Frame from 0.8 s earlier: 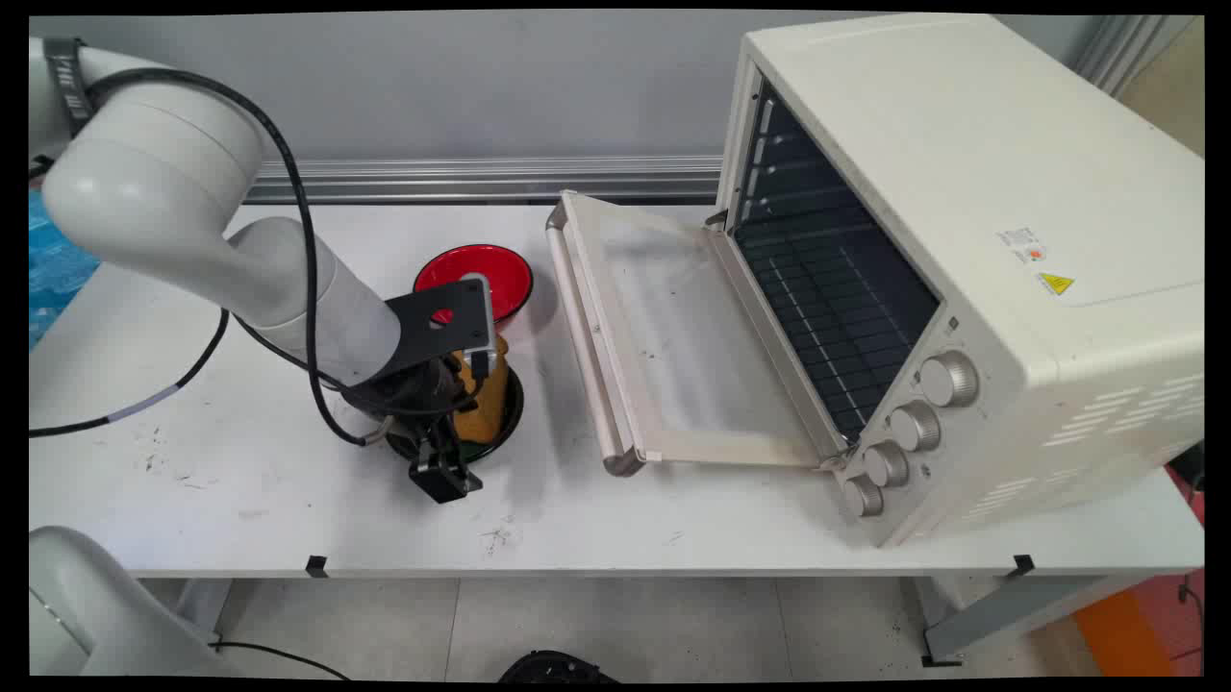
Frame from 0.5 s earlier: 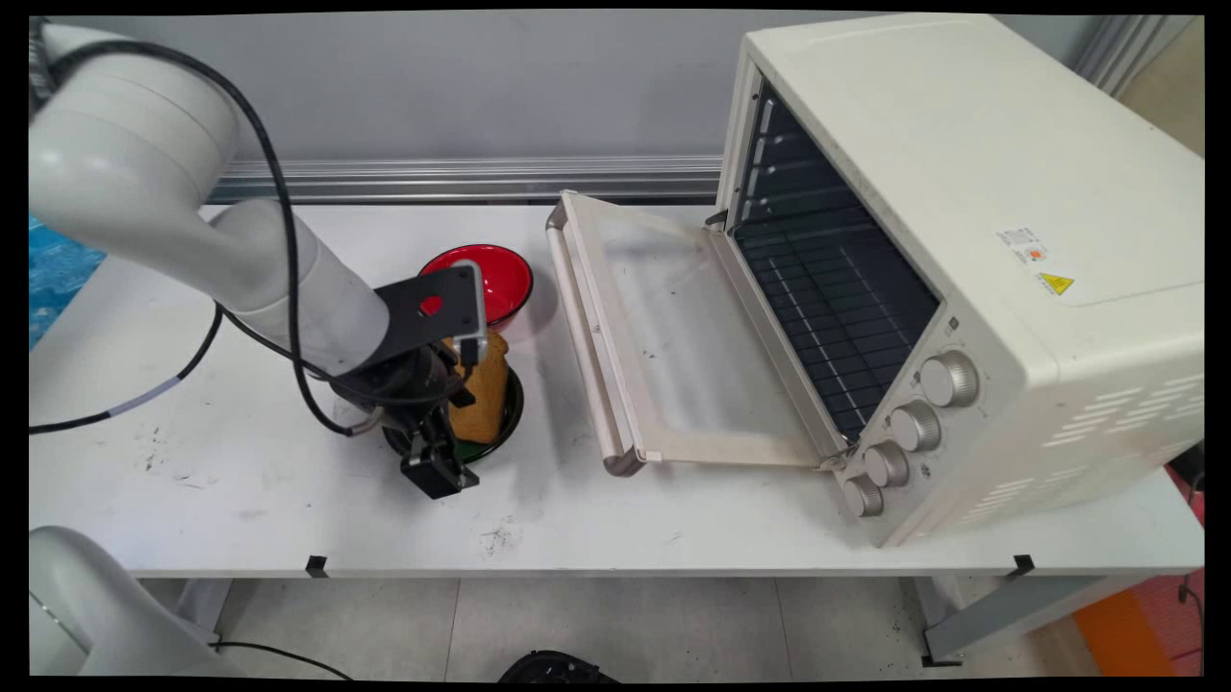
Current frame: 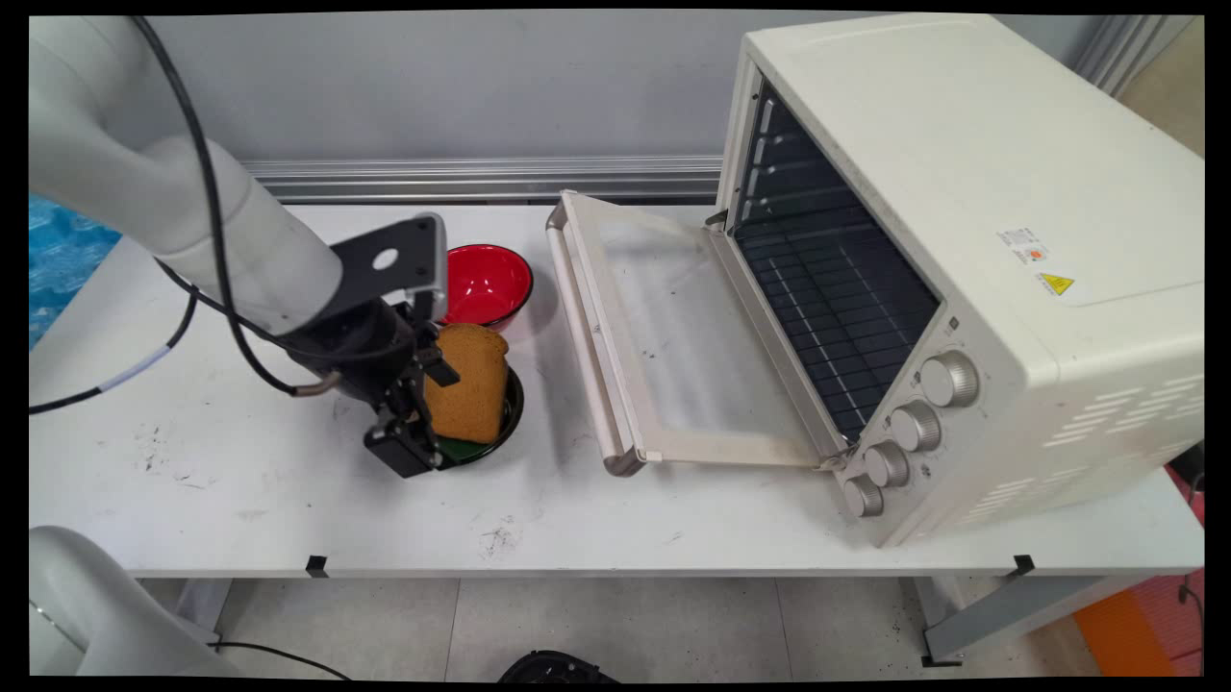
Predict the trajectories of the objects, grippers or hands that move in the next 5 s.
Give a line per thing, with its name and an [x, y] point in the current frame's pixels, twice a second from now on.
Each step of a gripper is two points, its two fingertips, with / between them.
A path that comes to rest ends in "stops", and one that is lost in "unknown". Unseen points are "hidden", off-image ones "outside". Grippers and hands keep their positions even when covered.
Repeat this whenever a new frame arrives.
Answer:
black robot gripper: [440, 463]/[454, 381] [418, 434]/[428, 350] [397, 401]/[405, 316] [387, 357]/[394, 278] [409, 326]/[409, 253] [457, 313]/[450, 247] [501, 317]/[489, 254] [535, 332]/[521, 272] [557, 347]/[544, 288] [563, 359]/[552, 299] [569, 370]/[559, 311]

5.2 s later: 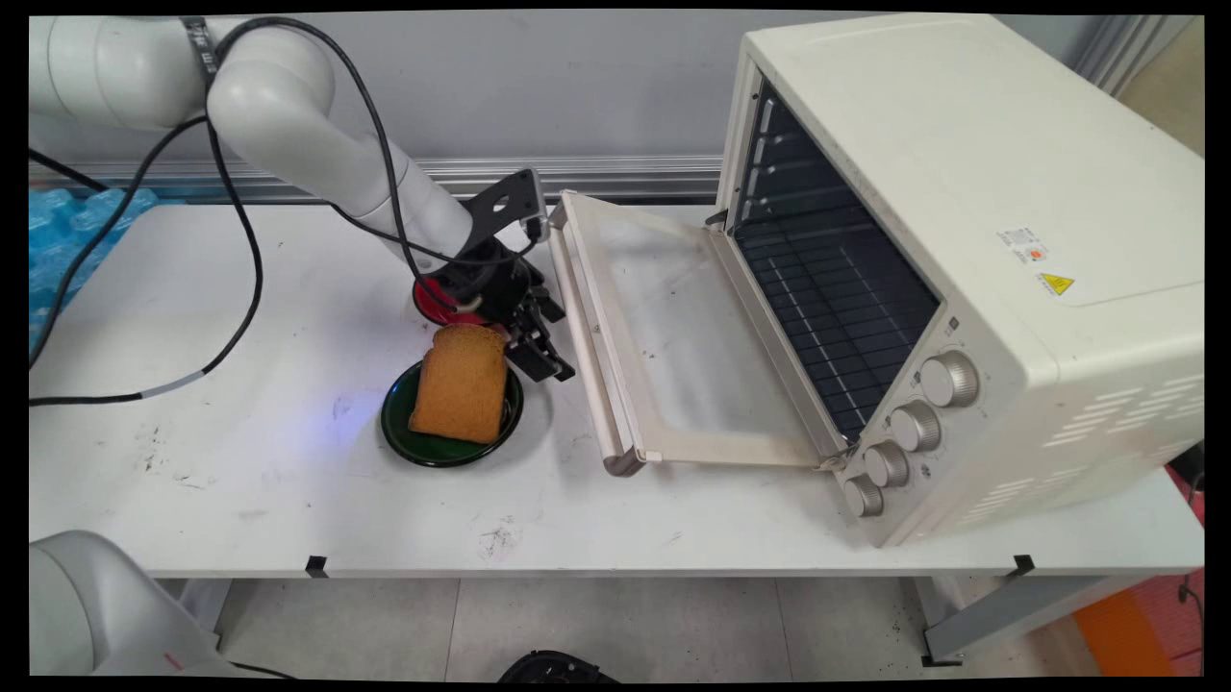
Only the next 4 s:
glass oven door with handle: [681, 331] [681, 331] [681, 331] [681, 331] [684, 328] [689, 321] [698, 311] [713, 296] [739, 277]
black robot gripper: [571, 375]/[562, 315] [573, 362]/[567, 338] [575, 358]/[571, 346] [583, 353]/[579, 341] [592, 340]/[588, 329] [604, 322]/[600, 310] [619, 298]/[615, 287] [642, 270]/[639, 258] [674, 244]/[670, 232]

